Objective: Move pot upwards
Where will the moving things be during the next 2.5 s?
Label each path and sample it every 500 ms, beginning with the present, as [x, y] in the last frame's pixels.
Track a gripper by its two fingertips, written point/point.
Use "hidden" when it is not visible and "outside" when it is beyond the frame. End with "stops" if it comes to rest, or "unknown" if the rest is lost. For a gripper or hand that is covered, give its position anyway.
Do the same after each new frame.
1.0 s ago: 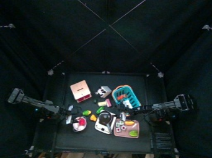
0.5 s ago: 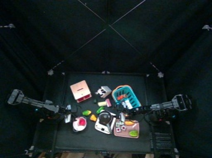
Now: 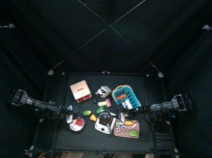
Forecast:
small silver pot with toy food: [77, 124] [79, 123] [80, 123] [82, 120] [82, 117] [82, 117]
green and yellow toy mango: [87, 113] [87, 113] [87, 113] [87, 111] [88, 109] [88, 109]
robot's left gripper: [78, 115]/[78, 120] [81, 116]/[80, 120] [82, 116]/[82, 119] [84, 112]/[84, 116] [84, 109]/[85, 112] [83, 110]/[84, 113]

